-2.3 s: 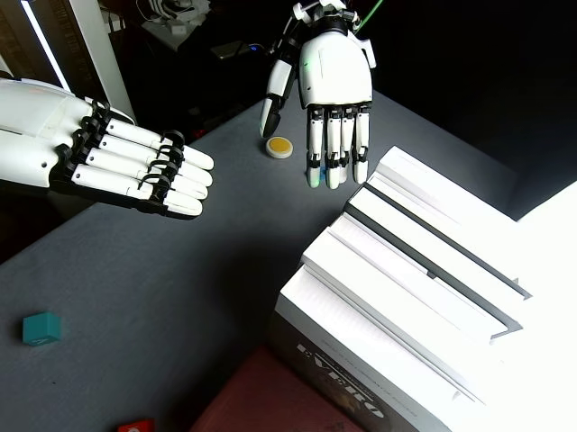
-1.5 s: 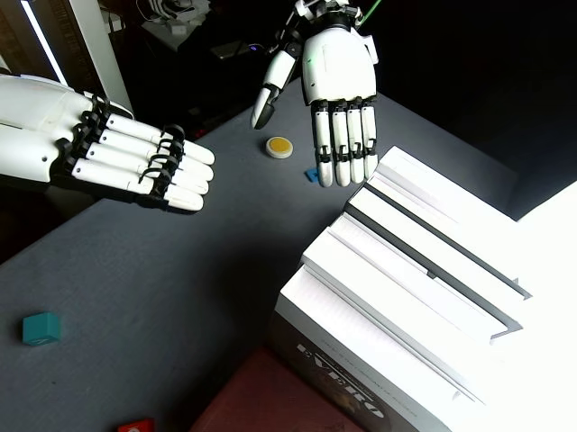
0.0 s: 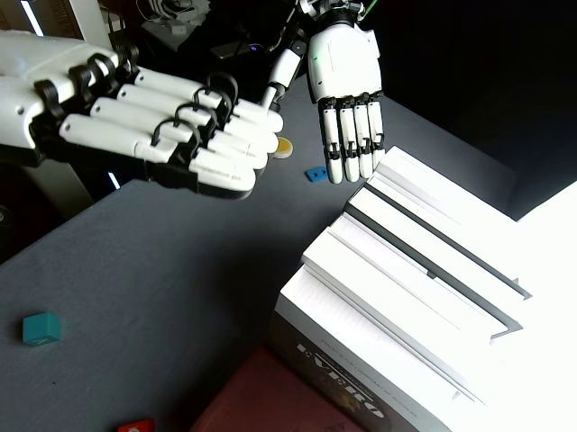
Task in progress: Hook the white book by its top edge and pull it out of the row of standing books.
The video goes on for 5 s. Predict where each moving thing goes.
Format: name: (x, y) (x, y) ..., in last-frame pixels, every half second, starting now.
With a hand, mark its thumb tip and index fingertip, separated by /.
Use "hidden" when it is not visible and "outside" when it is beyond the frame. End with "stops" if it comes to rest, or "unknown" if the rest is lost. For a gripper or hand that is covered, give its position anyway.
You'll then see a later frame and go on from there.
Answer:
white hardcover book: (386, 329) (386, 329) (386, 329) (386, 329) (386, 329) (386, 329) (386, 329) (385, 328) (381, 324) (373, 318) (363, 312)
left robot hand: (167, 101)/(280, 123) (166, 111)/(283, 134) (165, 120)/(285, 144) (188, 138)/(302, 171) (227, 161)/(329, 208) (250, 170)/(350, 225) (256, 176)/(353, 237) (254, 185)/(349, 244) (245, 182)/(336, 237) (234, 172)/(318, 226) (223, 163)/(301, 216)
right robot hand: (261, 121)/(335, 183) (260, 123)/(335, 183) (260, 124)/(334, 183) (260, 124)/(332, 182) (260, 125)/(331, 182) (258, 125)/(328, 182) (254, 125)/(321, 183) (248, 126)/(313, 184) stops

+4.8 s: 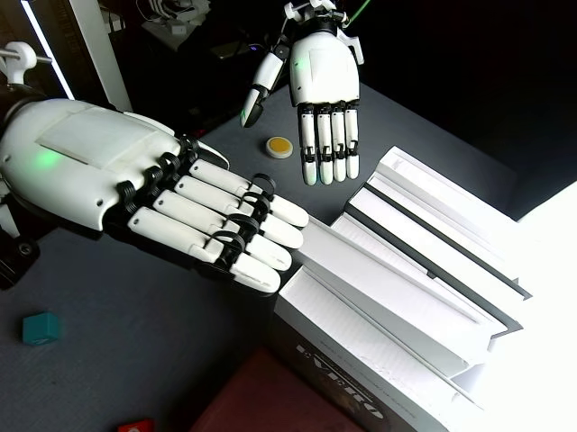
white hardcover book: (369, 315) (355, 307) (340, 298) (327, 290) (314, 283) (302, 275) (280, 284) (274, 289) (270, 287) stops
left robot hand: (227, 166)/(307, 220) (217, 159)/(291, 210) (208, 151)/(274, 201) (198, 145)/(258, 193) (186, 140)/(242, 187) (175, 136)/(227, 180) (157, 147)/(201, 217) (152, 156)/(193, 234) (142, 146)/(186, 205) (141, 119)/(193, 175) (150, 115)/(203, 171)

